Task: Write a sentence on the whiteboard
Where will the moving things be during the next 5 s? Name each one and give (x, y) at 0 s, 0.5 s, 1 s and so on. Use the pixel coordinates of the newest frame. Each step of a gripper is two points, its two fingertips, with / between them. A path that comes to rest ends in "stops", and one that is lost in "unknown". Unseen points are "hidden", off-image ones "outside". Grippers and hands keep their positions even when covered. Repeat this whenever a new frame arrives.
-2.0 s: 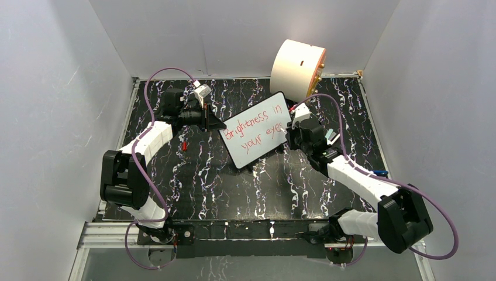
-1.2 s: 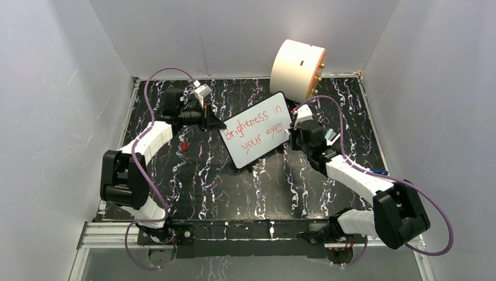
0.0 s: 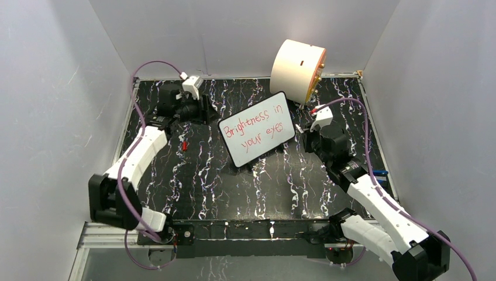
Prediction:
red marker cap: (184, 145) (184, 145) (184, 145) (184, 145) (184, 145) (184, 145) (184, 145) hidden hidden (189, 132) (191, 132)
robot's left gripper: (212, 114)/(220, 115) (182, 130)/(201, 125) (176, 146)/(196, 140) (176, 149)/(188, 147) (182, 148)/(188, 147) (181, 149)/(186, 148) (182, 148)/(187, 147) (184, 149)/(187, 149) (188, 152)/(191, 152) (188, 143)/(190, 143) (185, 133)/(188, 134)
robot's right gripper: (302, 133)/(305, 133) (308, 135)/(310, 135) (309, 137)/(312, 137) (310, 137)/(312, 136) (310, 137)/(312, 136) (310, 137)/(312, 136) (310, 137)/(312, 136) (310, 137)/(312, 136) (307, 137)/(310, 137) (304, 138)/(306, 137) (296, 141)/(298, 140)

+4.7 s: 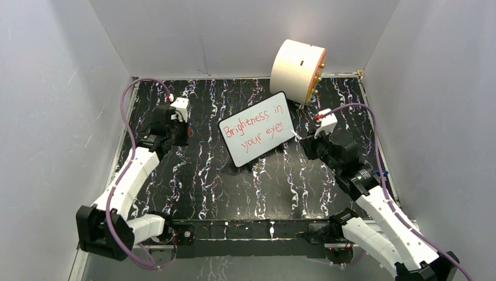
white marker with red end: (305, 142) (297, 141) (288, 143) (279, 146) (274, 148) (273, 151) (272, 153) stops
robot's left gripper: (185, 136)/(188, 136) (191, 134)/(193, 136) (209, 143)/(210, 146) (227, 152)/(228, 155) (235, 154)/(236, 157) (238, 154)/(239, 157) stops
robot's right gripper: (300, 139)/(303, 139) (292, 139)/(294, 138) (284, 139)/(285, 138) (275, 145)/(276, 143) (270, 149)/(271, 147) (267, 152)/(268, 150) (265, 154)/(266, 152) stops

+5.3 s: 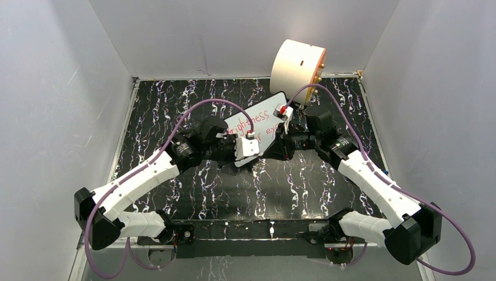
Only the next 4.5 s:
white marker with red end: (267, 154) (266, 153) (272, 150) (283, 147) (304, 156) (307, 168) (300, 169) stops
red marker cap: hidden hidden hidden (274, 141) (298, 146) (304, 157) (299, 157) stops
robot's left gripper: (241, 155)/(242, 158) (243, 155)/(244, 158) (259, 156)/(259, 157) (247, 136)/(248, 139) (201, 110)/(219, 119) (174, 108)/(202, 110) (173, 115)/(200, 119) (159, 126)/(186, 127) (155, 140)/(180, 139) (145, 143)/(170, 137)
robot's right gripper: (262, 155)/(263, 153) (259, 154)/(260, 153) (258, 155)/(259, 154) (275, 145)/(276, 144) (303, 152)/(306, 152) (308, 162)/(310, 162) (305, 163)/(318, 168) (318, 140)/(342, 146) (337, 140)/(364, 144) (336, 142)/(364, 145)

